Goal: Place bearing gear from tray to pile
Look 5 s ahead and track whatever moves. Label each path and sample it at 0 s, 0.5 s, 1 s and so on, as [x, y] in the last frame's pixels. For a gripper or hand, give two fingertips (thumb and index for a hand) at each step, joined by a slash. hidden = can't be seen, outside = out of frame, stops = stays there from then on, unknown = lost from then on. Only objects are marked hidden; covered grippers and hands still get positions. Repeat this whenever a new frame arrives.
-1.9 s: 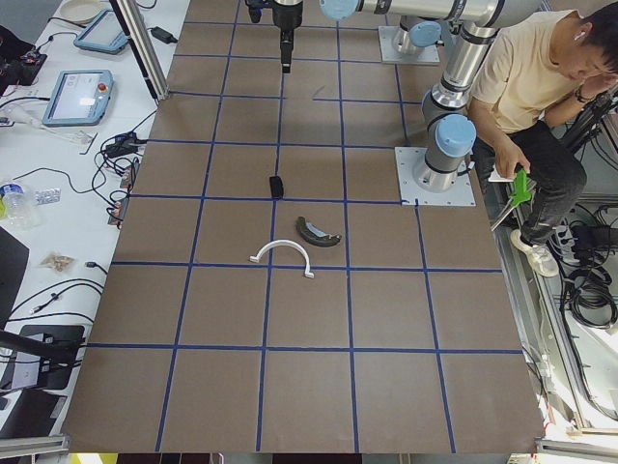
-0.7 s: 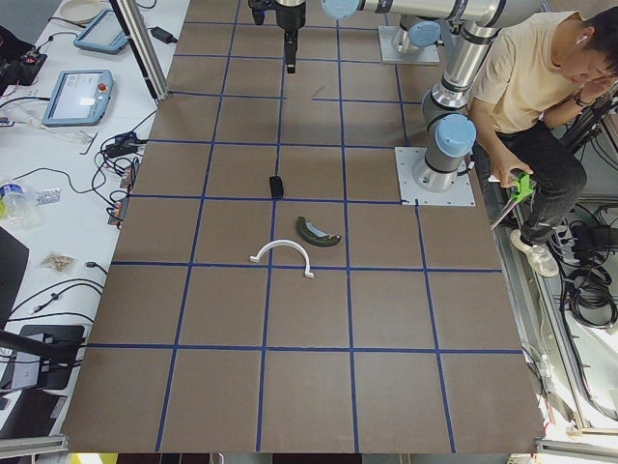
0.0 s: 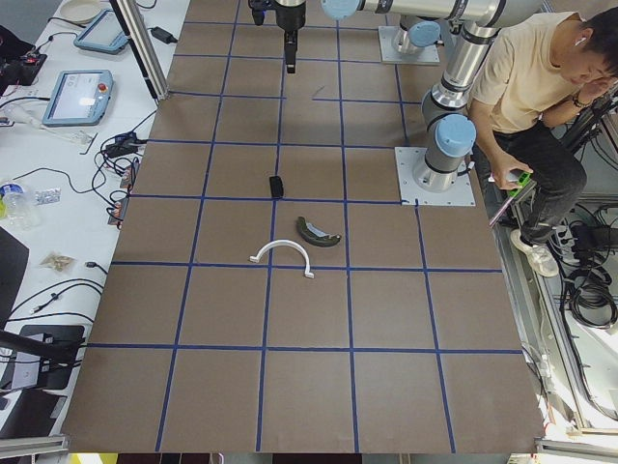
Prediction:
hand on the left: [530, 172]/[519, 186] [531, 175]/[519, 189] [532, 178]/[520, 192] [535, 181]/[523, 193] [537, 183]/[527, 194] stops
hand on the right: [602, 82]/[614, 77] [600, 82]/[614, 77] [599, 81]/[613, 77] [596, 83]/[611, 78] [593, 84]/[608, 80] [591, 85]/[606, 82] [588, 88]/[604, 84] [586, 91]/[602, 86] [584, 92]/[601, 86] stops

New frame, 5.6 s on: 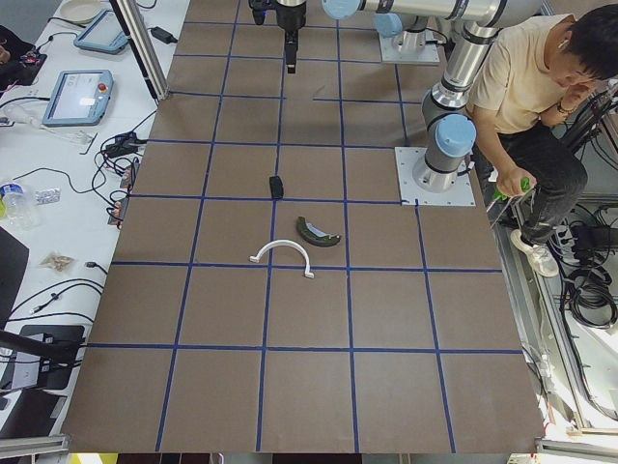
small black bearing gear: hidden hidden hidden hidden hidden hidden hidden [284, 89] [288, 98] [293, 107] [295, 110]
hand on the right: [576, 89]/[594, 84] [575, 89]/[593, 83] [573, 89]/[592, 83] [571, 89]/[591, 82] [571, 88]/[589, 82] [570, 88]/[587, 82] [571, 90]/[588, 84] [572, 92]/[589, 88] [577, 97]/[590, 99] [581, 101]/[591, 111] [589, 102]/[604, 103]
robot's left gripper: [292, 74]/[292, 55] [292, 74]/[292, 55] [292, 74]/[292, 55] [292, 74]/[292, 55] [292, 74]/[292, 55] [292, 74]/[292, 55] [292, 74]/[292, 55] [293, 76]/[293, 56] [293, 76]/[293, 57] [291, 77]/[292, 58] [281, 95]/[281, 75]
robot's right gripper: outside outside outside outside outside [273, 20]/[272, 17] [278, 58]/[277, 55] [286, 94]/[286, 91] [296, 106]/[296, 103] [291, 100]/[290, 89] [273, 57]/[275, 45]

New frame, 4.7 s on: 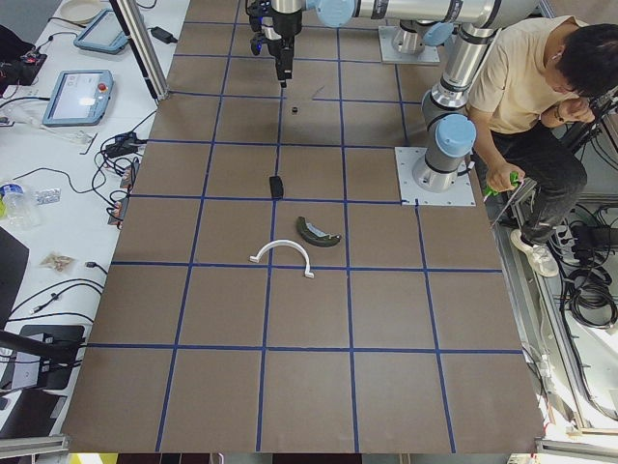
small black bearing gear: [295, 110] [295, 110] [295, 110] [295, 110] [295, 110] [295, 110] [295, 110] [294, 111] [293, 113] [289, 140] [292, 165]
hand on the right: [582, 102]/[591, 115] [593, 102]/[610, 97] [585, 101]/[600, 99] [576, 101]/[587, 104] [566, 101]/[574, 109] [565, 101]/[574, 108] [566, 102]/[575, 107] [565, 102]/[574, 107] [565, 102]/[574, 105] [568, 101]/[578, 101] [565, 113]/[566, 119]
robot's left gripper: [288, 80]/[289, 61] [278, 101]/[279, 82] [282, 108]/[282, 92] [292, 115]/[292, 100] [295, 119]/[295, 104] [291, 117]/[291, 104] [292, 118]/[292, 105] [292, 115]/[292, 110] [292, 116]/[292, 112] [287, 143]/[287, 138] [296, 186]/[297, 180]
robot's right gripper: [284, 88]/[285, 76] [270, 42]/[272, 30] [277, 1]/outside outside outside outside outside outside outside outside outside

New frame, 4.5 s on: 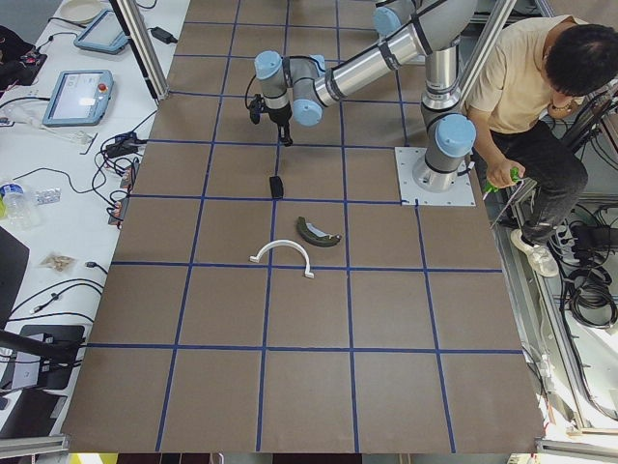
small black bearing gear: [289, 142] [292, 167] [296, 191] [298, 199] stops
small black bearing gear: hidden hidden hidden hidden [275, 44] [285, 78] [291, 96] [298, 114] stops
hand on the left: [522, 175]/[514, 185] [521, 175]/[513, 185] [520, 175]/[512, 185] [522, 175]/[514, 185] [524, 176]/[516, 185] [526, 177]/[518, 187] [531, 176]/[523, 186] [537, 176]/[528, 186] [542, 174]/[533, 185] [546, 172]/[539, 184] [535, 171]/[528, 182]
hand on the right: [568, 101]/[578, 101] [565, 114]/[566, 120] [562, 128]/[553, 139] [561, 132]/[552, 145] [561, 133]/[553, 146] [560, 133]/[552, 146] [542, 145]/[536, 156] [525, 158]/[519, 166] stops
robot's left gripper: [288, 145]/[287, 141] [296, 187]/[297, 182] [295, 200]/[296, 194] [295, 202]/[296, 195] [292, 206]/[296, 185] [290, 185]/[294, 163] [289, 120]/[290, 100] [298, 79]/[300, 60] [299, 76]/[302, 58] [291, 91]/[294, 73] [286, 115]/[287, 99]
robot's right gripper: outside outside outside [272, 15]/[272, 13] [274, 46]/[275, 43] [286, 83]/[287, 80] [298, 108]/[299, 105] [298, 113]/[299, 107] [283, 94]/[287, 81] [275, 47]/[278, 36] [284, 6]/outside

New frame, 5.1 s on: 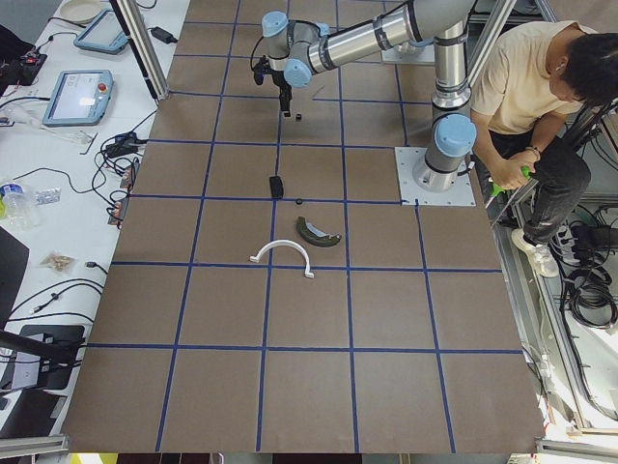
small black bearing gear: [298, 117] [298, 117] [298, 117] [298, 117] [298, 118] [290, 131] [280, 146] [287, 169] [294, 192] [299, 205] [300, 206]
robot's left gripper: [287, 117]/[289, 101] [297, 119]/[299, 104] [300, 120]/[301, 105] [297, 124]/[298, 109] [297, 123]/[297, 116] [289, 122]/[289, 117] [279, 148]/[280, 143] [293, 190]/[294, 185] [296, 206]/[297, 200] [298, 208]/[299, 202] [296, 213]/[299, 194]
robot's right gripper: [286, 1]/outside outside outside outside outside stops

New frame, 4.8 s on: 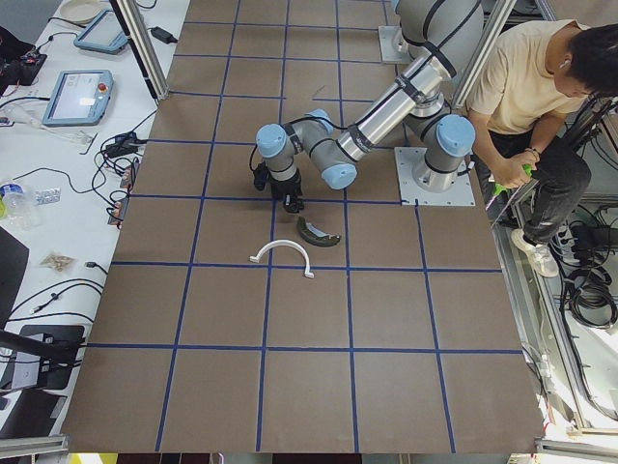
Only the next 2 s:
robot's left gripper: [297, 212]/[299, 198] [291, 203]/[295, 181] [283, 135]/[286, 115] [283, 71]/[286, 54] [296, 66]/[297, 48]

